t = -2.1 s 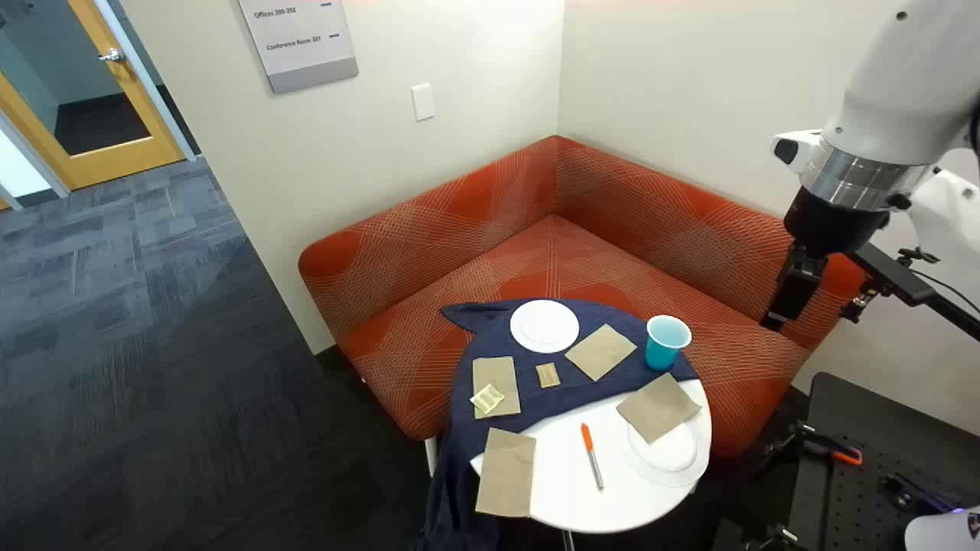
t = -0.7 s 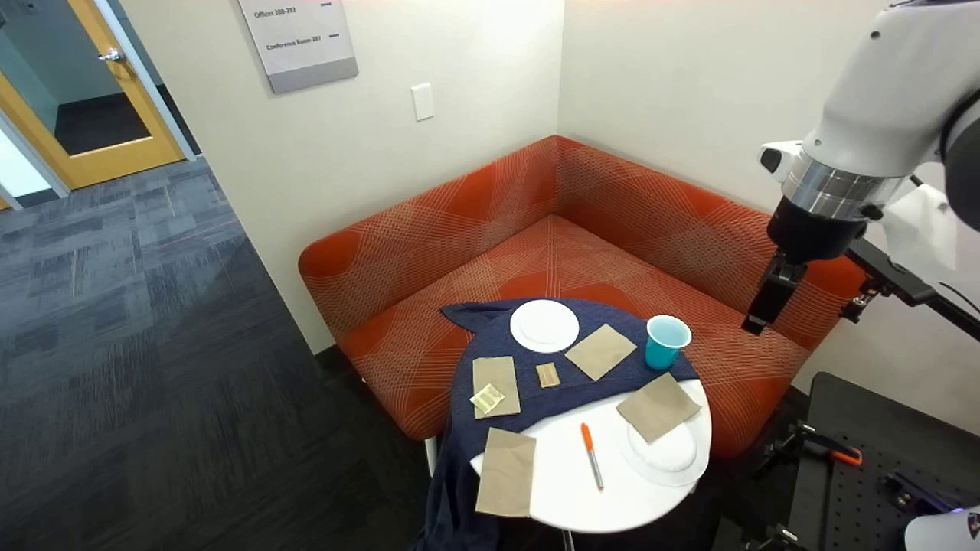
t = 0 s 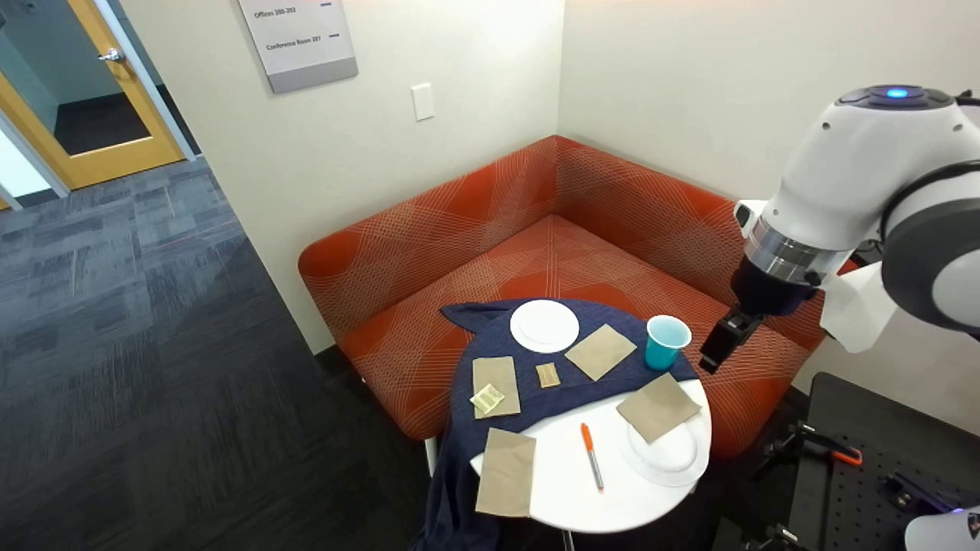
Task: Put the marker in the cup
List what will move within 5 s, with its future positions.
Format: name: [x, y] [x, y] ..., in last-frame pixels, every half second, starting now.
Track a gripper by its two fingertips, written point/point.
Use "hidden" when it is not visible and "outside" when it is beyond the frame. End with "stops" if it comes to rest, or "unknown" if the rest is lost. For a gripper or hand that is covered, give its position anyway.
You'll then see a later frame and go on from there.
gripper: [736, 334]/[707, 366] [723, 365]/[685, 392] [707, 384]/[666, 405] [698, 391]/[654, 408] [702, 398]/[658, 413] [702, 400]/[657, 416] [681, 422]/[636, 433] [666, 435]/[623, 444] [647, 441]/[605, 446] [632, 437]/[590, 439] [625, 438]/[585, 440]

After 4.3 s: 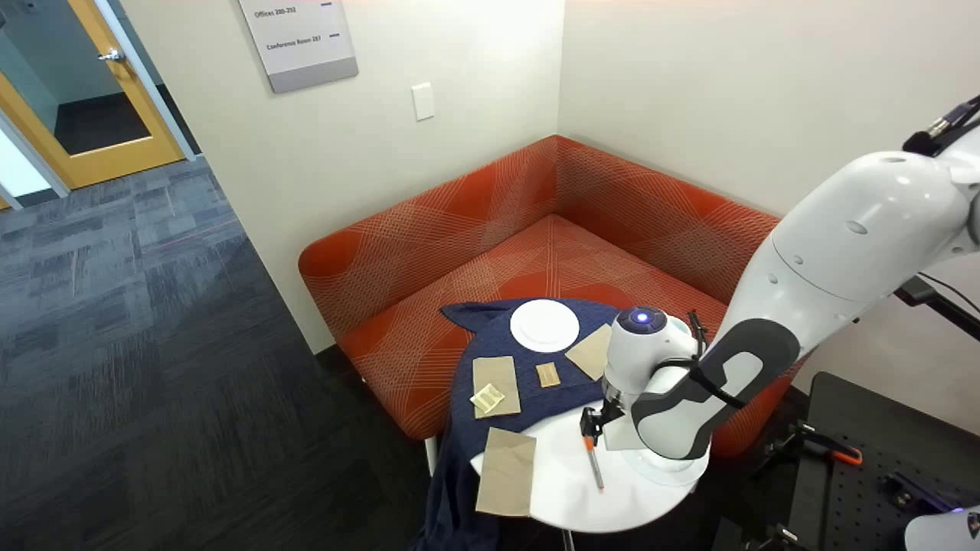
orange-capped marker: [593, 456] [593, 456] [593, 456] [593, 456] [594, 454] [595, 453] [602, 442] [613, 414] [618, 389] [621, 375] [624, 360]
gripper: [638, 438]/[596, 441] [627, 438]/[586, 439] [622, 438]/[582, 439] [610, 441]/[579, 442] [592, 442]/[584, 442] [592, 442]/[585, 443] [601, 431]/[594, 432] [610, 401]/[603, 403] [615, 372]/[607, 374] [628, 350]/[620, 354] [626, 349]/[619, 352]

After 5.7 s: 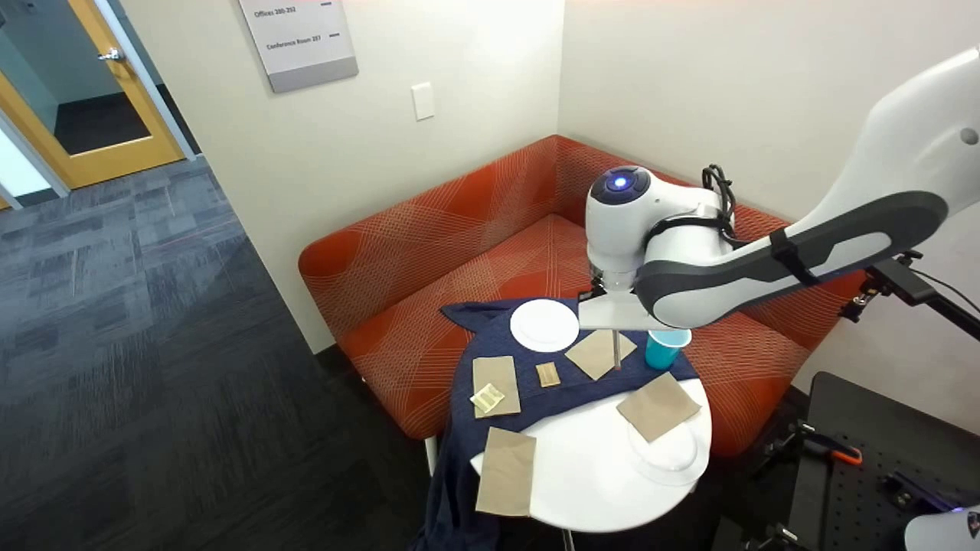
orange-capped marker: [616, 332] [628, 323] [641, 314] [655, 304] [670, 292] hidden hidden [689, 285] [684, 299] [681, 306] hidden
gripper: [617, 324]/[609, 324] [624, 312]/[616, 310] [647, 305]/[639, 303] [669, 289]/[662, 286] [681, 266]/[674, 263] [688, 257]/[680, 255] [696, 264]/[689, 260] [701, 275]/[695, 272] [700, 288]/[693, 285] [694, 294]/[689, 290] [691, 297]/[686, 294]

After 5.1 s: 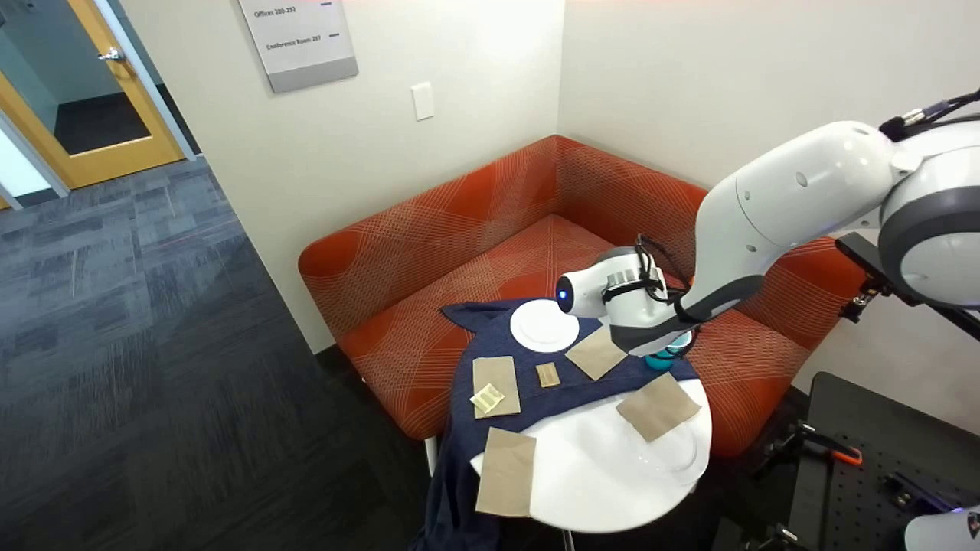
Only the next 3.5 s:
gripper: [691, 298]/[685, 294] [685, 305]/[680, 302] [680, 311]/[675, 307] [680, 320]/[673, 314] [684, 325]/[661, 307] [684, 309]/[657, 285] [702, 287]/[673, 261] [722, 265]/[691, 235]

